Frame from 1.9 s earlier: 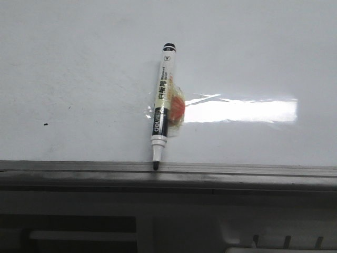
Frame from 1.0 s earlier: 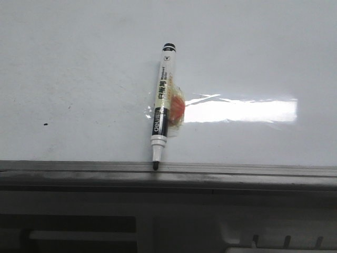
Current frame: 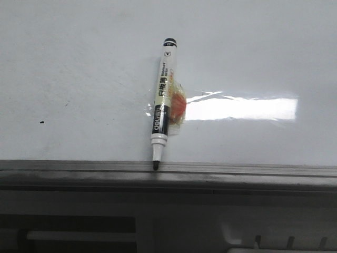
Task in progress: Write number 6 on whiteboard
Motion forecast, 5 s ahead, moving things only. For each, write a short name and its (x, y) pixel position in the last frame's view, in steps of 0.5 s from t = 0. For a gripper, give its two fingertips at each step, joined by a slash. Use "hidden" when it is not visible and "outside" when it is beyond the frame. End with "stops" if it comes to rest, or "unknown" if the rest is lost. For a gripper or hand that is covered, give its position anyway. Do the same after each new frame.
whiteboard marker with taped red magnet: (166, 102) (167, 101) (167, 101) (199, 131) (231, 160) (214, 128) (197, 100) (205, 86) (225, 55) (245, 23) (255, 9)
left gripper: outside (75, 98)/(39, 108) (172, 116)/(160, 66) (170, 164)/(167, 116) (169, 213)/(175, 167) (152, 185)/(159, 142) (140, 157)/(146, 116) (140, 157)/(146, 115) outside outside outside
right gripper: outside outside outside outside outside outside (269, 74)/(287, 94) (203, 74)/(216, 84) outside outside outside

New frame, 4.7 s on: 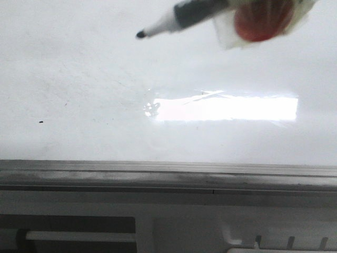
whiteboard marker with taped red magnet: (253, 11) (256, 7) (259, 4) (269, 3) (301, 9) (292, 25) (294, 68) (295, 112) (282, 89) (270, 61) (254, 29)
right gripper: outside outside outside outside outside (292, 10)/(300, 9) (290, 50)/(299, 52) (288, 91)/(298, 94) (274, 69)/(284, 73) (262, 52)/(273, 56) outside

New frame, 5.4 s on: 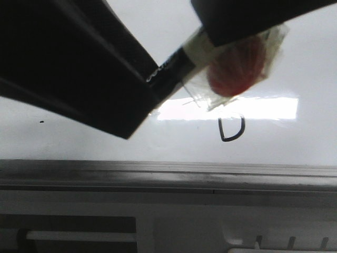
whiteboard marker with taped red magnet: (216, 58) (203, 71) (197, 72) (160, 66) (129, 69) (129, 72) (135, 71) (136, 73) stops
left gripper: (141, 122)/(158, 74) (171, 125)/(166, 64) (185, 120)/(169, 58) (159, 103)/(147, 48) (139, 96)/(143, 45) (142, 96)/(156, 42) (154, 93)/(168, 36) (179, 86)/(181, 26) outside outside outside
right gripper: (206, 33)/(219, 29) (190, 41)/(207, 38) (183, 43)/(203, 39) outside outside outside outside outside outside outside outside

